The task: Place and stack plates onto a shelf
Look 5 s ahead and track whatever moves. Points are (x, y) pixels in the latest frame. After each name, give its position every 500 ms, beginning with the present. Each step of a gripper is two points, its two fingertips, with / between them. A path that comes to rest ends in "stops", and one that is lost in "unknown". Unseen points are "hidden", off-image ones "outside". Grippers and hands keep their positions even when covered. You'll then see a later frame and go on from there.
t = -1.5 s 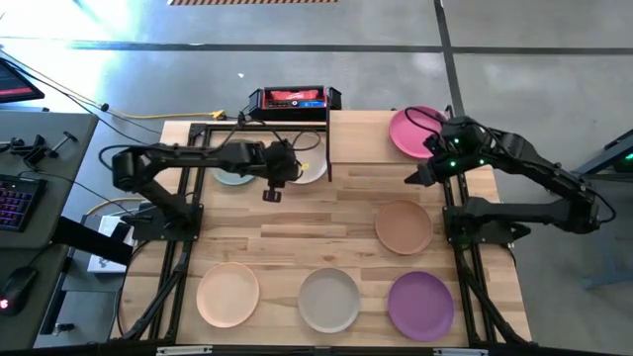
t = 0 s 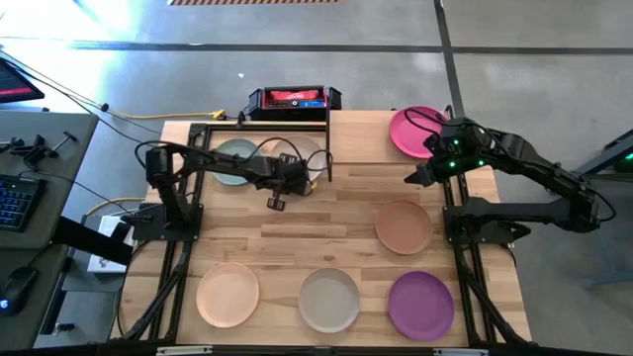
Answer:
cream plate: (298, 161) (297, 164) (297, 167) (301, 197) (295, 217) (294, 224) (297, 229) (304, 228) (304, 226) (304, 228) (311, 220)
robot's left gripper: (288, 184)/(288, 184) (281, 183)/(281, 183) (282, 196)/(282, 196) (277, 220)/(277, 220) (266, 237)/(266, 237) (265, 246)/(265, 246) (268, 246)/(268, 246) (275, 246)/(275, 246) (276, 241)/(276, 241) (277, 241)/(275, 243) (278, 235)/(273, 244)
robot's right gripper: (404, 180)/(408, 179) (401, 179)/(404, 178) (379, 192)/(381, 190) (353, 206)/(357, 205) (339, 219)/(344, 219) (328, 221)/(333, 221) (326, 223)/(330, 223) (328, 223)/(331, 223) stops

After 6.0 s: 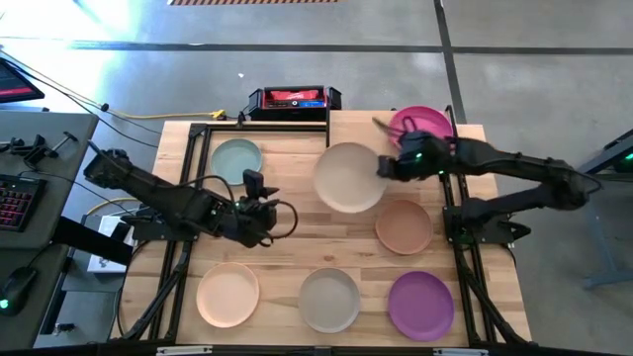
cream plate: (350, 177) (395, 148) (420, 130) (422, 125) (420, 126) (419, 129) stops
robot's left gripper: (279, 189)/(279, 198) (282, 182)/(284, 192) (285, 182)/(287, 192) (285, 182)/(287, 192) (285, 182)/(287, 192) (285, 182)/(287, 192) (285, 182)/(287, 193) (286, 185)/(288, 195) (286, 184)/(287, 195) (271, 191)/(273, 201) (255, 206)/(257, 215)
robot's right gripper: (378, 172)/(378, 172) (427, 150)/(427, 150) (447, 138)/(447, 138) (448, 138)/(448, 138) (446, 138)/(446, 138) (444, 138)/(445, 139) (442, 138)/(448, 142) (446, 149)/(452, 152) (435, 155)/(441, 158) (421, 185)/(425, 186) (407, 205)/(411, 204)

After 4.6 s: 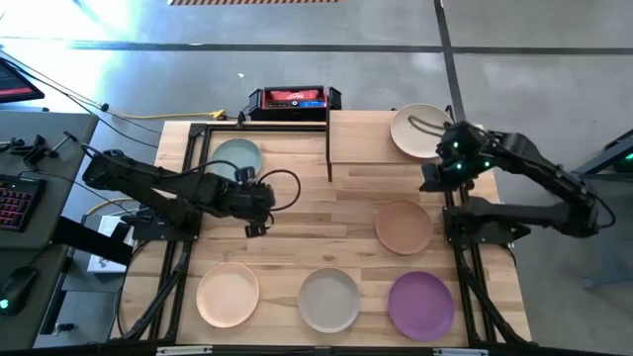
purple plate: (420, 306) (420, 306) (420, 306) (420, 306) (420, 306) (420, 306) (420, 306) (420, 306) (419, 308) (416, 317) (403, 303)
robot's left gripper: (267, 195)/(269, 205) (252, 206)/(255, 216) (248, 216)/(250, 226) (248, 221)/(249, 231) (250, 222)/(253, 232) (252, 224)/(256, 233) (255, 226)/(260, 234) stops
robot's right gripper: (420, 190)/(425, 191) (401, 210)/(405, 209) (388, 254)/(391, 250) (393, 281)/(396, 275) (390, 287)/(390, 280) (395, 292)/(392, 286) (397, 286)/(394, 280) (397, 284)/(394, 278) (398, 283)/(398, 282) (404, 287)/(404, 287) (402, 274)/(402, 274)

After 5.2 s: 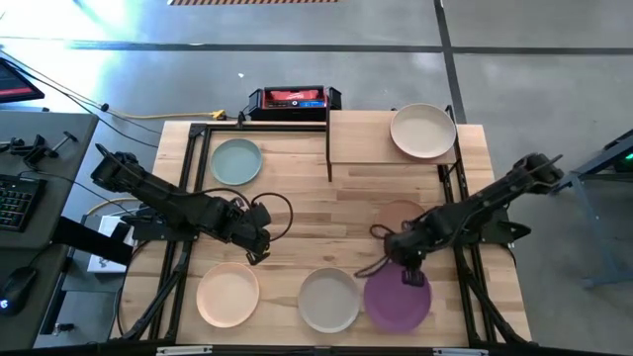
purple plate: (398, 298) (378, 262) (369, 210) (379, 155) (407, 119) (418, 122) (420, 124) (421, 124) (422, 126) (419, 131) (419, 132)
robot's left gripper: (257, 228)/(262, 237) (259, 221)/(264, 230) (263, 194)/(267, 203) (250, 165)/(253, 174) (246, 156)/(249, 165) stops
robot's right gripper: (401, 265)/(401, 265) (395, 235)/(395, 235) (395, 194)/(395, 194) (400, 154)/(400, 154) (440, 120)/(440, 120) (445, 135)/(445, 135) (449, 137)/(449, 137) (446, 138)/(446, 138) (448, 141)/(448, 141) (447, 140)/(449, 141) (441, 140)/(449, 145)

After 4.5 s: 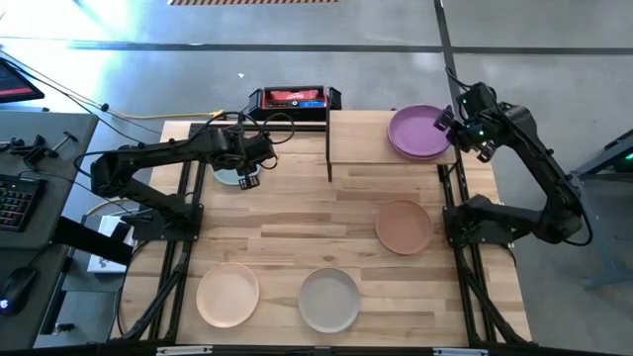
robot's left gripper: (247, 152)/(250, 161) (247, 152)/(250, 161) (247, 152)/(250, 161) (248, 155)/(250, 164) (245, 170)/(247, 178) (244, 175)/(248, 183) (242, 175)/(247, 182) (242, 179)/(246, 186) (242, 183)/(245, 188) (240, 187)/(240, 188) (239, 195)/(239, 195)
robot's right gripper: (447, 140)/(449, 141) (441, 140)/(449, 145) (435, 142)/(444, 148) (433, 153)/(442, 160) (409, 172)/(419, 175) (384, 177)/(391, 175) (376, 190)/(382, 186) (375, 191)/(381, 187) (374, 190)/(381, 186) (372, 188)/(378, 185) (372, 184)/(379, 180)

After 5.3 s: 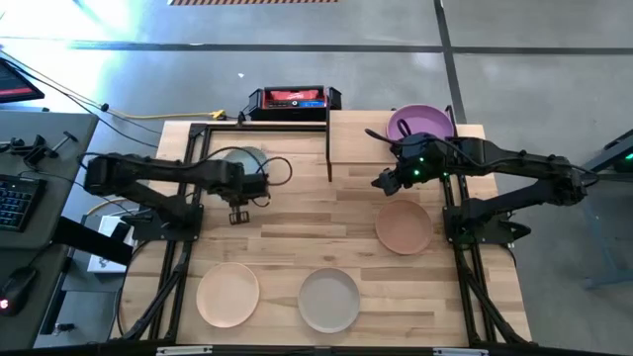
teal plate: (242, 172) (257, 182) (271, 191) (280, 203) (288, 207) (293, 206) (295, 206) (297, 207) (302, 197) (307, 185) (311, 175)
robot's left gripper: (243, 197)/(243, 197) (259, 200)/(259, 200) (268, 215)/(268, 215) (255, 224)/(255, 224) (261, 225)/(261, 225) (268, 222)/(268, 222) (272, 222)/(272, 222) (273, 221)/(272, 223) (274, 220)/(270, 228) (271, 210)/(269, 220) (261, 193)/(263, 203)
robot's right gripper: (372, 183)/(379, 180) (365, 178)/(371, 174) (353, 179)/(356, 175) (333, 192)/(339, 189) (324, 201)/(331, 199) (322, 203)/(329, 201) (324, 202)/(325, 201) (323, 200)/(323, 200) (324, 200)/(324, 200) (327, 189)/(327, 189) (340, 160)/(340, 160)

